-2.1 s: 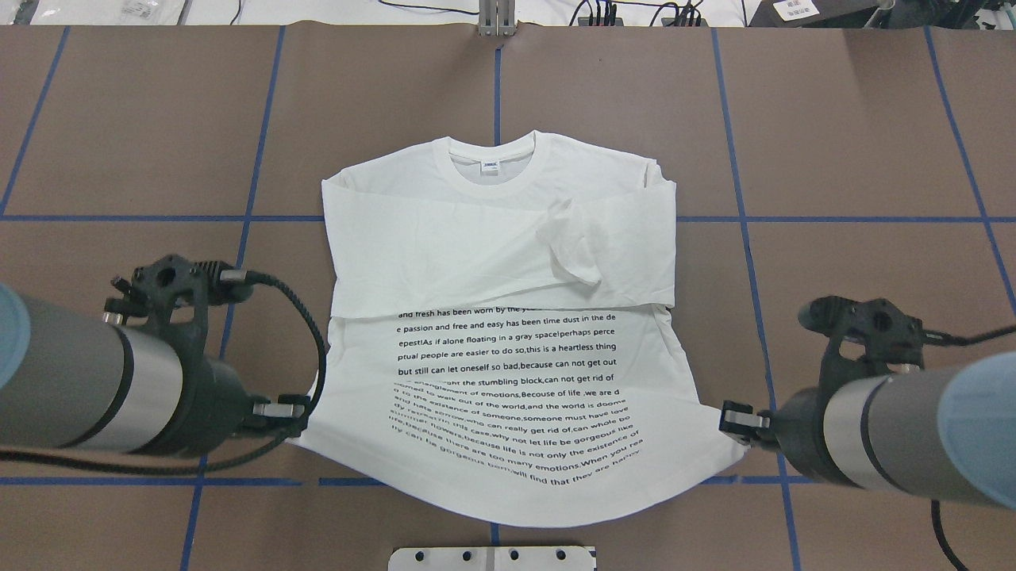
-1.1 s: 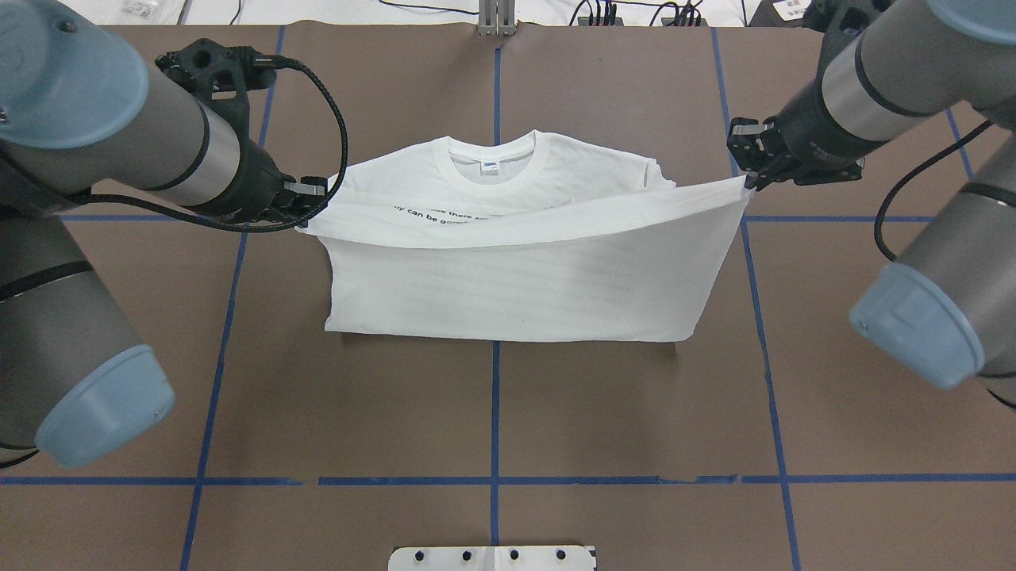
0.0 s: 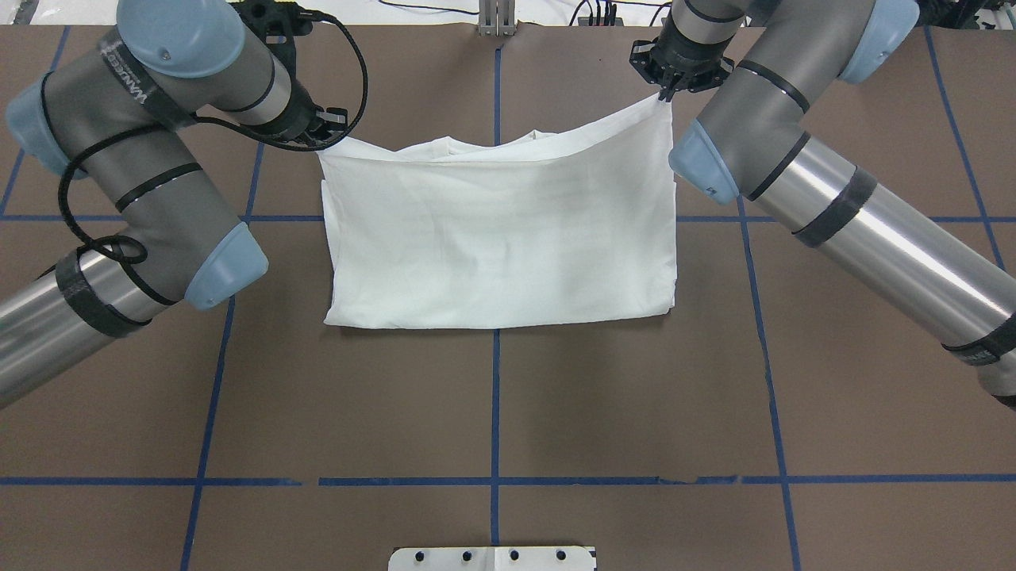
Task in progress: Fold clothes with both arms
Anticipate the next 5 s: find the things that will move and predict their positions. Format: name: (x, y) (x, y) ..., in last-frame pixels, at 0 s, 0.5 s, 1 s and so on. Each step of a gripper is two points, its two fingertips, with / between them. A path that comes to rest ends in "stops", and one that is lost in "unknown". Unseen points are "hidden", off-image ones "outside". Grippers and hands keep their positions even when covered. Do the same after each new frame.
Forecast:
white T-shirt: (500, 230) (499, 231) (498, 232) (498, 233) (498, 233) (498, 233) (498, 233) (498, 233) (484, 236) (412, 226) (361, 199)
robot's left gripper: (320, 143)/(321, 143) (327, 138)/(328, 138) (331, 141)/(332, 141) (318, 144)/(352, 145) (306, 227)/(363, 229) (323, 296)/(378, 296) (326, 309)/(376, 310) (345, 313)/(364, 313) (323, 300)/(325, 301) (229, 200)/(232, 201) (209, 94)/(212, 95)
robot's right gripper: (663, 96)/(664, 96) (645, 119)/(646, 120) (649, 127)/(650, 127) (643, 122)/(677, 125) (632, 120)/(689, 123) (628, 122)/(686, 125) (628, 123)/(685, 127) (626, 124)/(685, 128) (622, 127)/(680, 130) (612, 131)/(670, 134) (591, 135)/(649, 141)

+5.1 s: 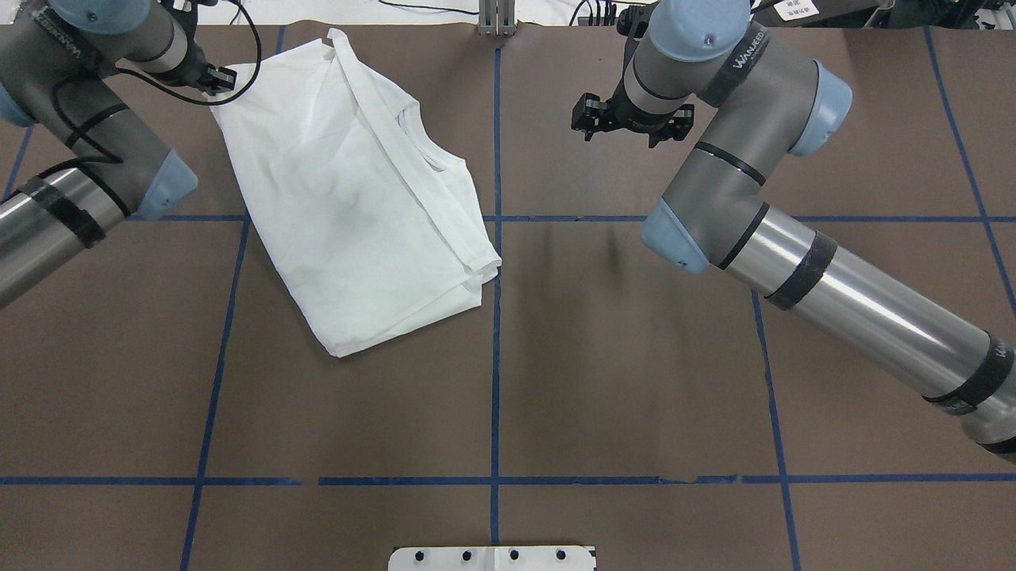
white T-shirt: (356, 195) (347, 191) (346, 190) (346, 190) (346, 190) (346, 190) (348, 195) (351, 201) (369, 215) (438, 249) (473, 273)
robot's left gripper: (210, 88)/(214, 89) (206, 72)/(241, 82) (193, 80)/(248, 95) stops
robot's right gripper: (587, 136)/(645, 142) (527, 137)/(585, 146) (463, 148)/(517, 155) (440, 161)/(489, 170) (441, 168)/(481, 176) (446, 173)/(478, 179) (459, 178)/(463, 179) (445, 175)/(446, 175) (477, 213)/(478, 213) (551, 265)/(553, 265) (586, 302)/(588, 302)

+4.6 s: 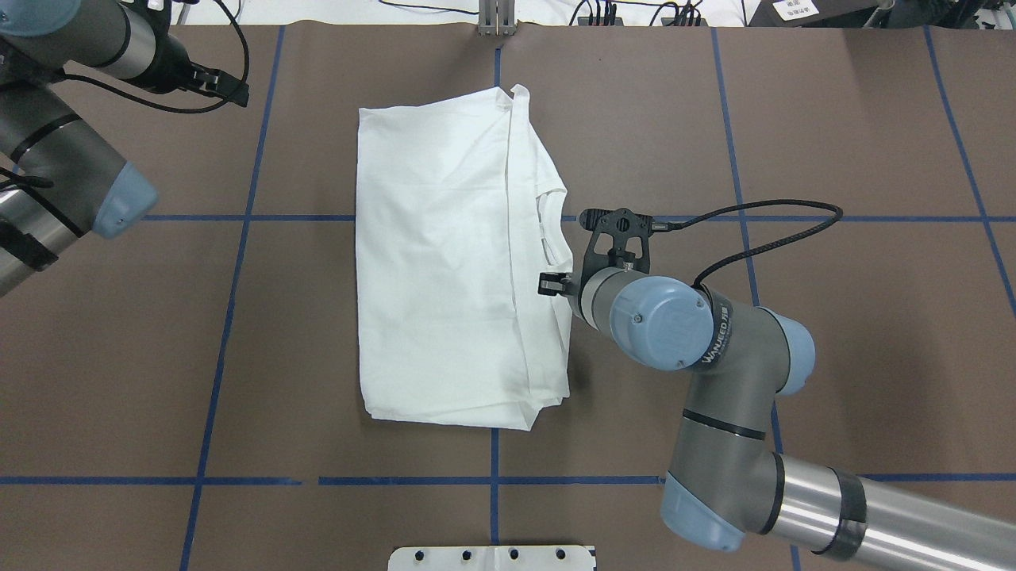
white T-shirt: (460, 260) (478, 279) stops
robot's right gripper: (568, 279)/(569, 280) (587, 310)/(589, 310) (564, 322)/(597, 324) (513, 311)/(574, 309) (507, 333)/(567, 323) (522, 339)/(580, 329) (532, 342)/(590, 331) (540, 344)/(596, 333) (564, 351)/(620, 334) (635, 358)/(692, 336) (602, 354)/(661, 331)

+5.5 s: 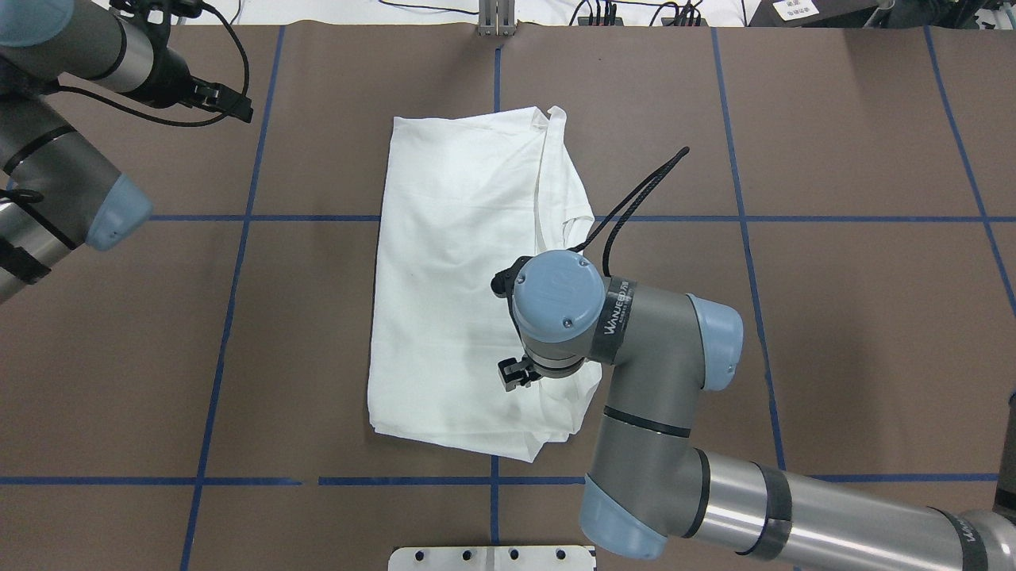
white T-shirt: (481, 284) (481, 284) (481, 284) (487, 290) (494, 298) (499, 303) stops
robot's left gripper: (196, 102)/(250, 116) (194, 103)/(248, 117) (194, 104)/(247, 117) (193, 104)/(247, 118) (194, 104)/(247, 118) (193, 105)/(247, 119) (194, 114)/(247, 127) (202, 188)/(253, 189) (258, 294)/(302, 285) (314, 357)/(358, 344) (354, 386)/(402, 375)
robot's right gripper: (529, 379)/(585, 354) (524, 412)/(563, 382) (546, 411)/(560, 398) (558, 404)/(558, 403) (604, 415)/(604, 414) (611, 452)/(618, 448) (576, 404)/(629, 382) (565, 364)/(631, 363) (576, 375)/(635, 392) (581, 388)/(636, 406) (588, 390)/(642, 408)

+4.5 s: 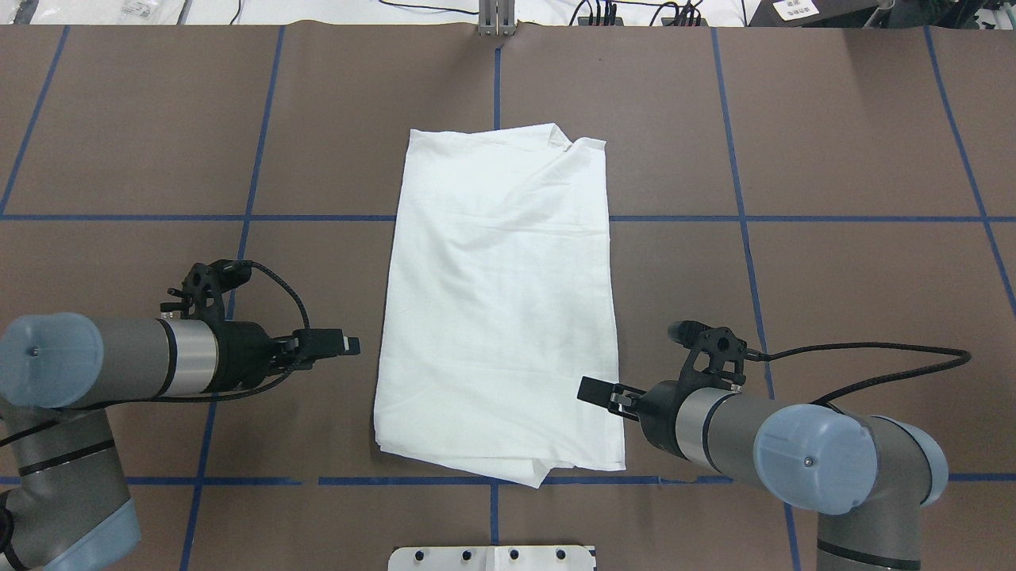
robot's left gripper: (315, 358)/(360, 345) (355, 387)/(403, 375) (365, 415)/(414, 405) (372, 433)/(422, 425) (376, 436)/(421, 429) (400, 433)/(408, 432) (406, 432)/(409, 431) (407, 431)/(410, 431) (409, 431)/(412, 430) stops
robot's right gripper: (582, 388)/(637, 406) (588, 390)/(642, 408) (587, 392)/(641, 409) (587, 395)/(641, 412) (585, 396)/(640, 413) (585, 399)/(639, 415) (583, 416)/(634, 444) (571, 438)/(615, 480) (554, 435)/(592, 479) (550, 429)/(583, 468) (551, 430)/(581, 468)

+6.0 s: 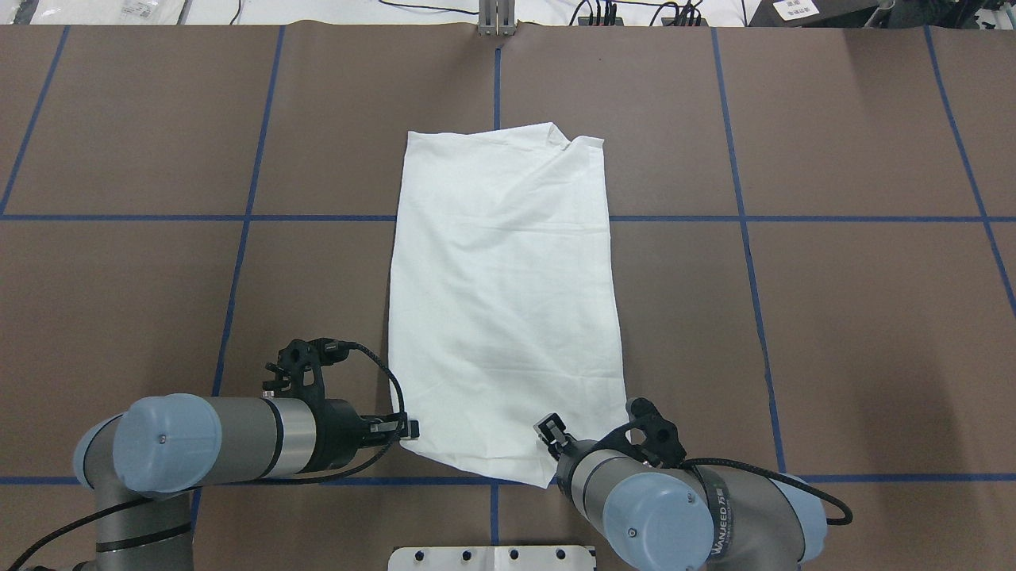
white T-shirt: (505, 305) (505, 305) (506, 307) (495, 325) (485, 323) (483, 296) (474, 283) (465, 269) (460, 262) stops
robot's left gripper: (414, 428)/(417, 427) (415, 428)/(418, 427) (416, 427)/(419, 427) (413, 442)/(416, 442) (410, 405)/(414, 404) (400, 290)/(404, 289) (391, 245)/(395, 245) (392, 221)/(395, 221) (386, 211)/(391, 211) (354, 192)/(397, 188) (285, 159)/(338, 167)
robot's right gripper: (545, 434)/(570, 469) (551, 445)/(557, 454) (558, 451)/(559, 452) (563, 456)/(564, 458) (551, 429)/(552, 431) (550, 342)/(551, 343) (526, 246)/(527, 247) (510, 207)/(512, 208) (513, 203)/(514, 204) (503, 191)/(521, 202) (464, 198)/(518, 219)

